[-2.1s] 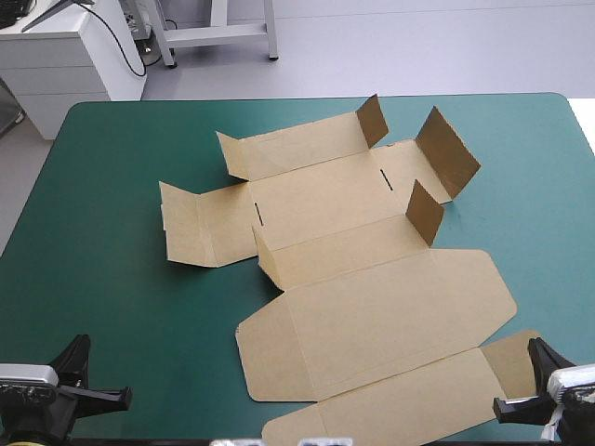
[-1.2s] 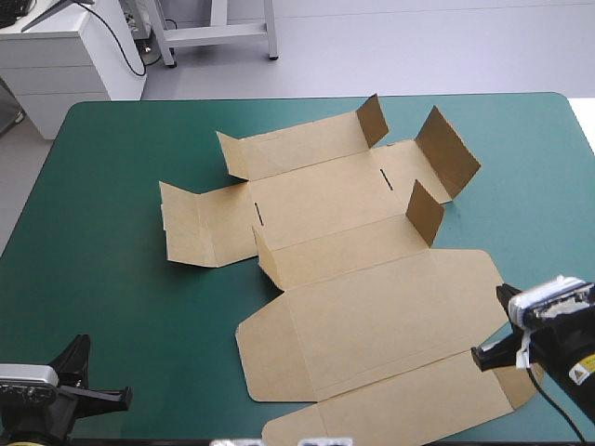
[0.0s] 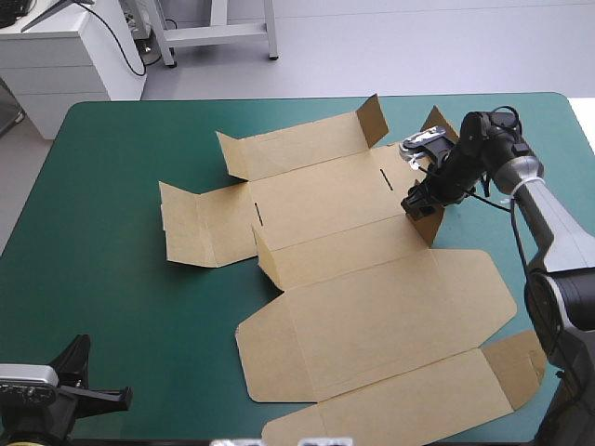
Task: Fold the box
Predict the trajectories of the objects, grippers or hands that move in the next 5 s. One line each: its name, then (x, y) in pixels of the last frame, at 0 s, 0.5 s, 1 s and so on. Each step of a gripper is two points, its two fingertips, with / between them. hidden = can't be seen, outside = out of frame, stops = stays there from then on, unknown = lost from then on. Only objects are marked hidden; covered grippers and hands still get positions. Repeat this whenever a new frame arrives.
brown cardboard box: (351, 275) (353, 276) (353, 272) (327, 282) (321, 287) stops
left gripper: (80, 335)/(87, 335) (80, 335)/(87, 335) (80, 335)/(87, 335) (80, 335)/(87, 335) (80, 335)/(87, 335) (80, 335)/(87, 335) (80, 335)/(88, 335) (93, 308)/(102, 311) (106, 282)/(116, 287) (122, 256)/(131, 267) (149, 244)/(147, 263)
right gripper: (415, 207)/(439, 200) (424, 221)/(431, 218) (402, 194)/(407, 190) (355, 190)/(355, 184) (341, 195)/(341, 189) (333, 193)/(339, 175) (354, 145)/(364, 129) (409, 196)/(418, 186) (464, 248)/(472, 243) (511, 297)/(518, 295) (527, 328)/(535, 326)

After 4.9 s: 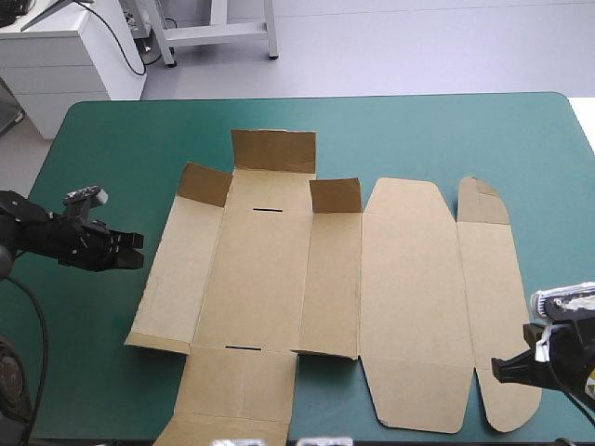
brown cardboard box: (323, 290) (323, 290) (326, 290) (332, 290) (326, 287) (327, 271) (327, 287) (321, 294) (314, 297) (311, 301) (310, 301)
left gripper: (143, 241)/(143, 261) (173, 258)/(161, 272) (189, 272)/(176, 280) (197, 284)/(189, 287) (188, 281)/(182, 284) (193, 231)/(187, 233) (226, 197)/(221, 194) (245, 192)/(242, 186) (258, 193)/(257, 186) (263, 200)/(263, 193) (263, 201)/(263, 193)
right gripper: (525, 326)/(533, 324) (535, 334)/(542, 332) (540, 336)/(548, 334) (544, 335)/(551, 333) (545, 334)/(552, 333) (545, 334)/(552, 333) (544, 334)/(552, 333) (543, 334)/(551, 333) (542, 334)/(550, 333) (530, 296)/(538, 294) (466, 152)/(472, 151)

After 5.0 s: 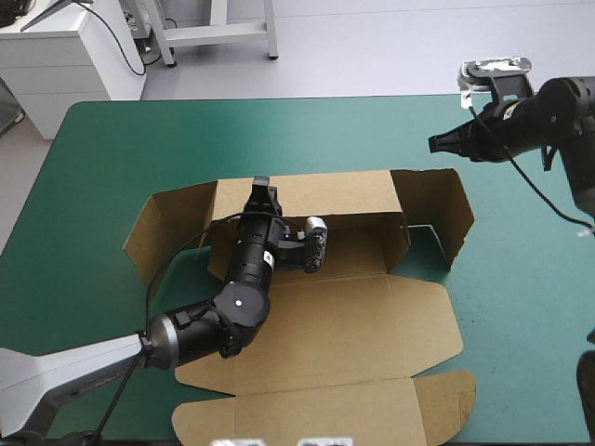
brown cardboard box: (310, 301) (310, 301) (308, 302) (306, 304) (306, 304) (306, 304) (304, 305) (303, 303) (303, 304) (307, 304) (320, 293)
left gripper: (263, 201)/(263, 193) (263, 201)/(263, 193) (263, 201)/(263, 193) (263, 201)/(263, 193) (263, 201)/(263, 193) (263, 201)/(263, 193) (263, 201)/(263, 193) (262, 201)/(262, 193) (258, 200)/(258, 192) (262, 209)/(265, 179) (284, 233)/(290, 200)
right gripper: (466, 151)/(471, 150) (448, 167)/(453, 166) (437, 183)/(442, 182) (433, 220)/(437, 216) (420, 247)/(423, 241) (400, 256)/(403, 252) (375, 265)/(377, 259) (365, 248)/(368, 243) (373, 238)/(382, 234) (374, 237)/(385, 232) (371, 216)/(383, 212)

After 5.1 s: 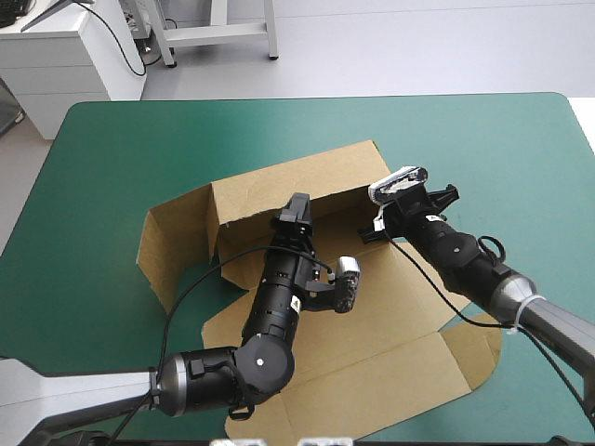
brown cardboard box: (322, 291) (323, 288) (322, 288) (316, 289) (306, 290) (320, 291) (335, 292) stops
left gripper: (288, 237)/(295, 204) (283, 264)/(288, 234) (242, 245)/(230, 198) (146, 159)/(148, 164) (89, 136)/(93, 141) (75, 138)/(79, 142) (62, 140)/(65, 144) (80, 177)/(83, 182) stops
right gripper: (371, 213)/(382, 208) (371, 208)/(382, 203) (373, 208)/(384, 203) (368, 210)/(379, 205) (367, 199)/(376, 194) (393, 199)/(401, 196) (418, 199)/(426, 197) (411, 192)/(418, 190) (397, 185)/(413, 183) (391, 182)/(415, 178) (394, 189)/(413, 184)

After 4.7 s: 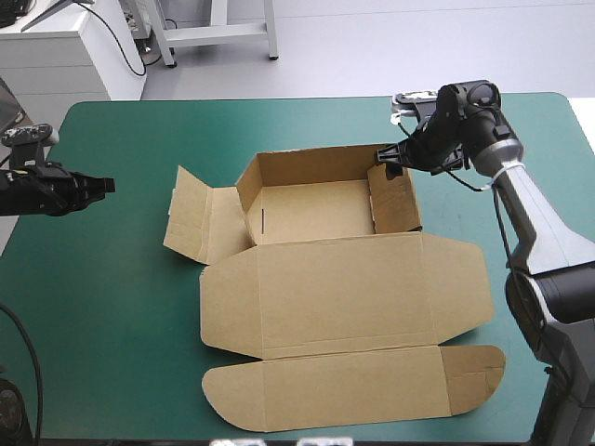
brown cardboard box: (338, 288) (336, 289) (338, 273) (341, 246) (351, 237) (365, 237) (374, 234) (382, 232) (384, 231) (388, 228) (397, 222)
left gripper: (80, 177)/(83, 181) (79, 176)/(82, 181) (84, 175)/(90, 182) (91, 175)/(102, 186) (128, 170)/(141, 183) (182, 164)/(195, 178) (227, 168)/(240, 176) (247, 170)/(242, 178) (255, 161)/(243, 170) (260, 156)/(248, 163) (265, 157)/(253, 161)
right gripper: (390, 177)/(416, 171) (398, 198)/(411, 194) (416, 188)/(424, 186) (440, 160)/(449, 158) (447, 149)/(457, 147) (445, 147)/(454, 145) (445, 144)/(454, 142) (448, 145)/(458, 143) (449, 144)/(459, 143) (447, 139)/(456, 137) (442, 130)/(452, 128)

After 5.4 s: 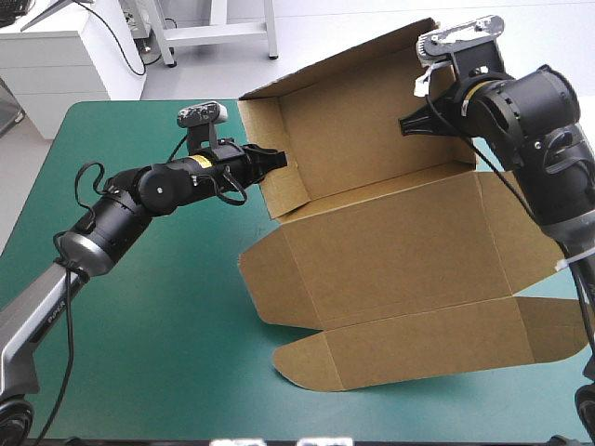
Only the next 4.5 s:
brown cardboard box: (405, 216) (374, 255) (339, 300) (336, 309) (337, 309) (337, 308) (337, 308) (337, 308) (393, 288) (459, 263)
left gripper: (270, 158)/(257, 159) (262, 184)/(251, 185) (254, 215)/(245, 215) (257, 231)/(242, 231) (261, 221)/(239, 218) (237, 238)/(217, 234) (196, 278)/(183, 275) (154, 319)/(150, 316) (145, 330)/(141, 327) (142, 336)/(138, 332)
right gripper: (439, 123)/(449, 121) (428, 168)/(437, 166) (414, 220)/(422, 219) (404, 234)/(424, 232) (395, 204)/(426, 200) (388, 197)/(424, 193) (386, 215)/(425, 213) (383, 233)/(427, 232) (453, 214)/(482, 213) (537, 187)/(548, 187)

